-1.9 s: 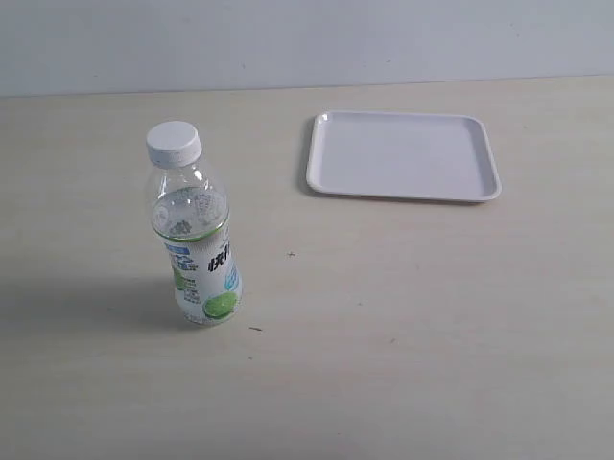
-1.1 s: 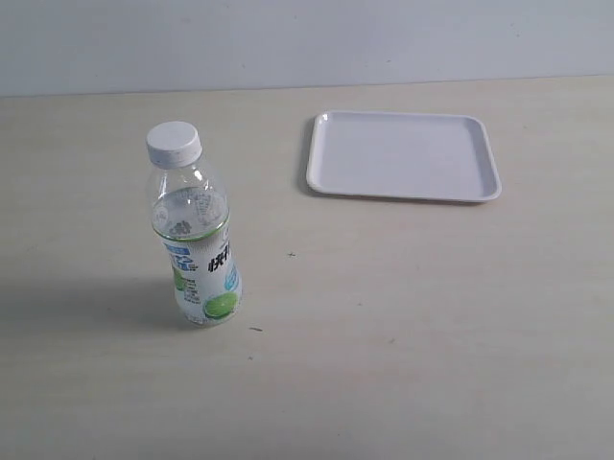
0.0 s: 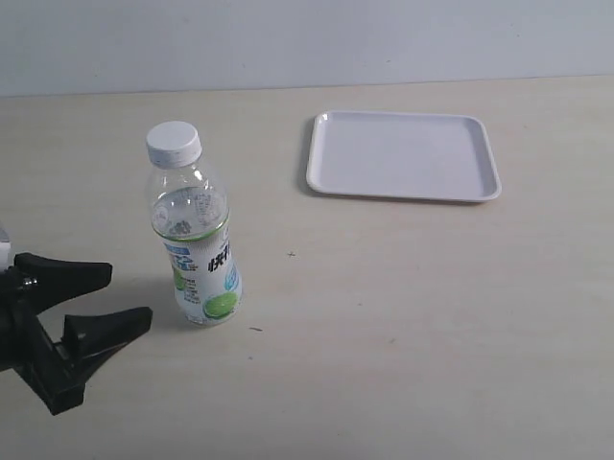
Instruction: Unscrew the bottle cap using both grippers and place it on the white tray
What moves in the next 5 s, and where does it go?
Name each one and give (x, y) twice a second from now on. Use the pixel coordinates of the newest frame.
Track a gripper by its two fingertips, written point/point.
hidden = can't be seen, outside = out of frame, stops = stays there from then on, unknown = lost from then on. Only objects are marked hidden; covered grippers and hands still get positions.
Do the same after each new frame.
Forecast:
clear plastic bottle with lime label: (196, 240) (196, 240) (196, 240) (196, 240) (196, 240) (196, 240) (196, 238) (198, 237) (204, 244) (214, 251) (214, 251)
white bottle cap: (174, 144) (174, 144) (174, 144) (174, 144) (174, 144) (174, 144) (177, 141) (181, 140) (192, 149) (205, 159) (205, 160)
robot's left gripper: (111, 273)/(149, 316) (143, 250)/(188, 306) (172, 248)/(208, 300) (180, 247)/(213, 302) (207, 241)/(241, 304) (210, 221)/(246, 271) (221, 234)/(242, 269) (220, 233)/(242, 270) (230, 239)/(249, 280) (239, 243)/(257, 287) (239, 243)/(257, 287)

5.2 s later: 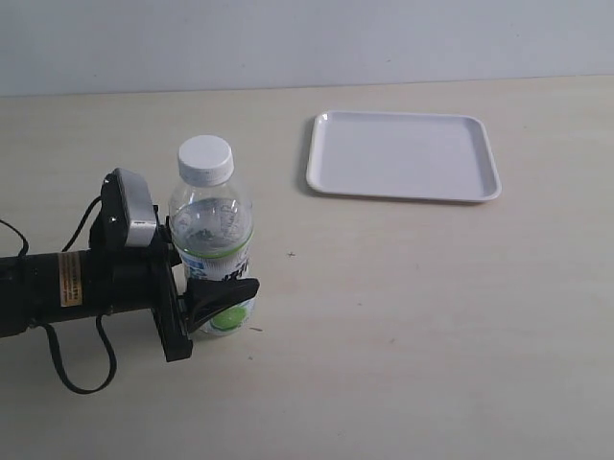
robot's right gripper: outside outside (387, 80)/(443, 95) (240, 141)/(314, 128) (163, 133)/(238, 119) (173, 130)/(246, 114) (167, 158)/(234, 141) (177, 177)/(237, 155) (187, 154)/(247, 132) (184, 154)/(245, 135) (184, 171)/(243, 152)

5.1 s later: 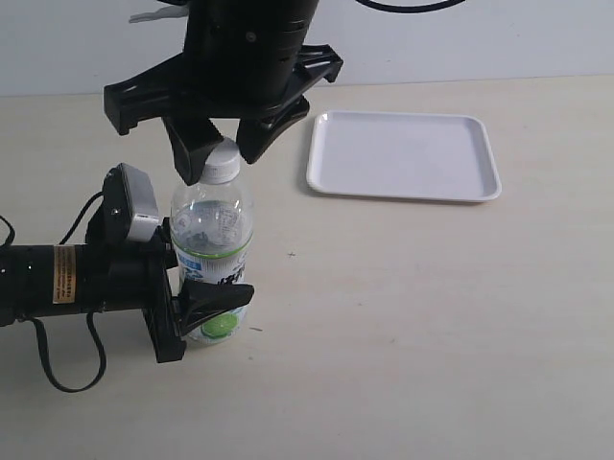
robot's right gripper: (184, 170)/(243, 150) (185, 161)/(240, 144) (187, 161)/(238, 145) (187, 161)/(238, 144) (187, 161)/(238, 144) (192, 167)/(231, 139) (205, 175)/(218, 132) (217, 177)/(205, 130) (218, 174)/(186, 134) (207, 158)/(203, 154) (204, 188)/(199, 119)

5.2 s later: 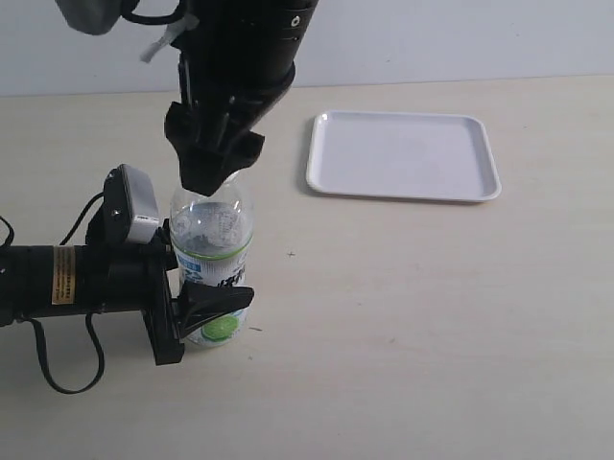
robot's right gripper: (198, 183)/(220, 118) (176, 161)/(236, 119) (178, 161)/(237, 123) (180, 180)/(237, 142) (180, 172)/(237, 135) (193, 173)/(233, 145) (213, 183)/(211, 136) (234, 179)/(193, 138) (238, 173)/(185, 142) (238, 170)/(182, 144) (243, 177)/(166, 138)

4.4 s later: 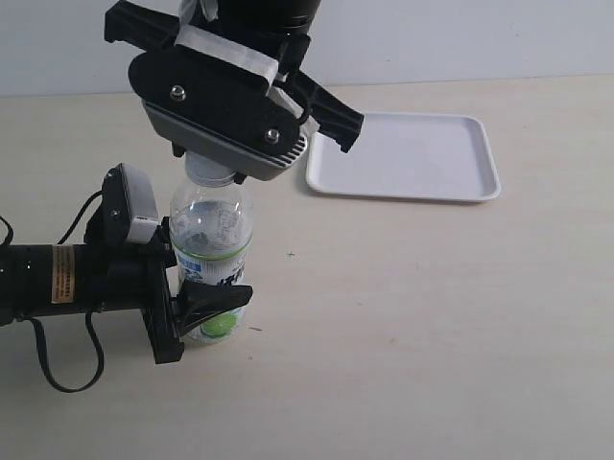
robot's right gripper: (239, 170)/(183, 144) (239, 171)/(178, 143) (223, 190)/(167, 110) (200, 181)/(225, 106) (198, 189)/(246, 124) (183, 187)/(237, 126) (193, 181)/(241, 125) (188, 164)/(237, 109) (176, 164)/(226, 112) (177, 168)/(228, 116) (187, 180)/(231, 133)

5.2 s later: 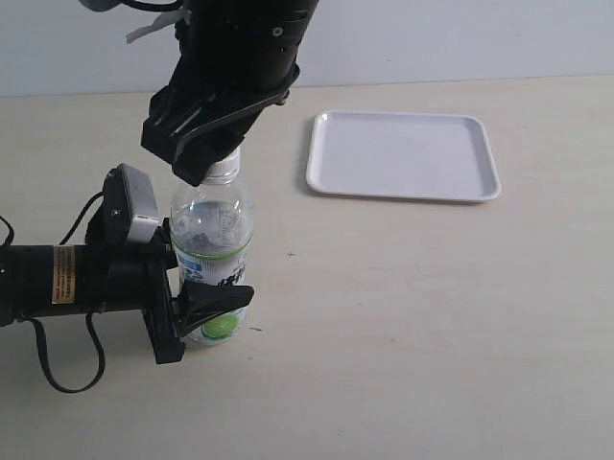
clear plastic bottle with lime label: (213, 255) (213, 255) (213, 255) (214, 256) (214, 256) (214, 255) (213, 253) (212, 250) (209, 238) (207, 231) (205, 230)
white bottle cap: (213, 156) (213, 156) (213, 155) (213, 157) (213, 157) (213, 157) (212, 149) (210, 132) (296, 56) (366, 45) (387, 103)
robot's left gripper: (235, 251)/(251, 296) (235, 251)/(251, 296) (235, 251)/(251, 295) (235, 251)/(251, 296) (235, 252)/(251, 297) (235, 252)/(251, 297) (235, 251)/(251, 296) (234, 251)/(251, 295) (230, 236)/(251, 275) stops
robot's right gripper: (187, 172)/(231, 124) (190, 168)/(229, 126) (193, 166)/(224, 131) (202, 174)/(219, 132) (215, 177)/(209, 129) (229, 175)/(196, 131) (236, 168)/(183, 136) (236, 158)/(179, 130) (289, 60)/outside (416, 63)/(441, 28) (374, 114)/(399, 92)

